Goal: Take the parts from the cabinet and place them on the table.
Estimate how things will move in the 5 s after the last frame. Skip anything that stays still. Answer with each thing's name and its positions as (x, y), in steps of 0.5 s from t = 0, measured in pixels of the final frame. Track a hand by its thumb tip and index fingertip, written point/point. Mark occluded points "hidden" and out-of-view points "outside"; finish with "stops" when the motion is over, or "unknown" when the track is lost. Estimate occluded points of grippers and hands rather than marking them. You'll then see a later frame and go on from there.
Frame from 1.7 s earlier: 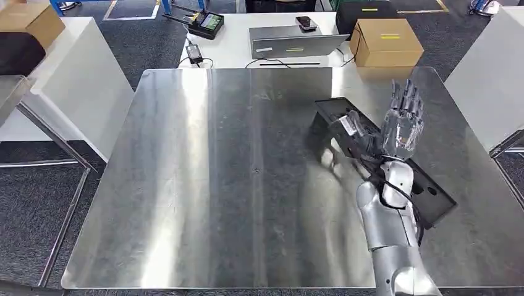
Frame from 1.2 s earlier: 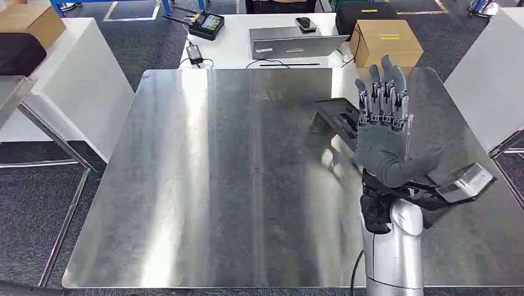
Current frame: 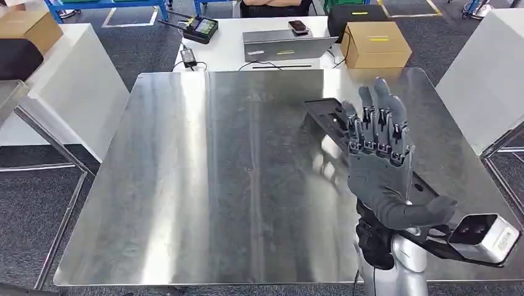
right robot hand: (455, 202)/(395, 96) (465, 208)/(406, 98) (467, 211)/(411, 98) (468, 214)/(414, 100) (472, 217)/(416, 103) (469, 214)/(416, 103) (461, 211)/(409, 105) (408, 185)/(376, 116) outside outside outside
human hand on the left: outside outside outside outside outside outside outside (478, 159)/(475, 155) (478, 156)/(474, 152) (466, 140)/(462, 137) (452, 123)/(447, 120)

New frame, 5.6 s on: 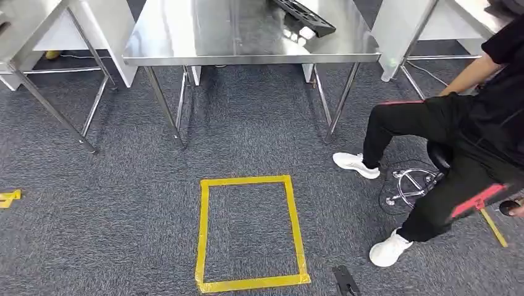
human hand on the right: (510, 213)/(517, 218) (466, 176)/(473, 179) (422, 144)/(428, 146) (379, 123)/(384, 124) (341, 108)/(346, 109) (300, 96)/(306, 98) (258, 95)/(263, 95) (220, 97)/(225, 95) (175, 105)/(180, 105) (134, 115)/(139, 114) (96, 129)/(101, 128)

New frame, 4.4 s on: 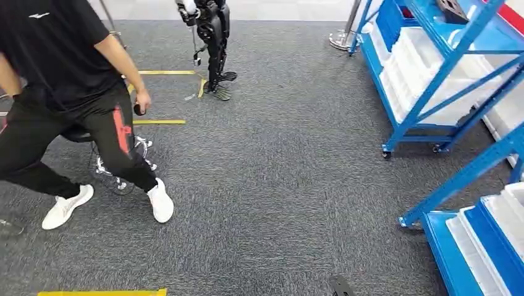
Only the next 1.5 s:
human hand on the right: (142, 112)/(147, 111) (103, 126)/(109, 125) (62, 145)/(68, 143) (19, 173)/(25, 171)

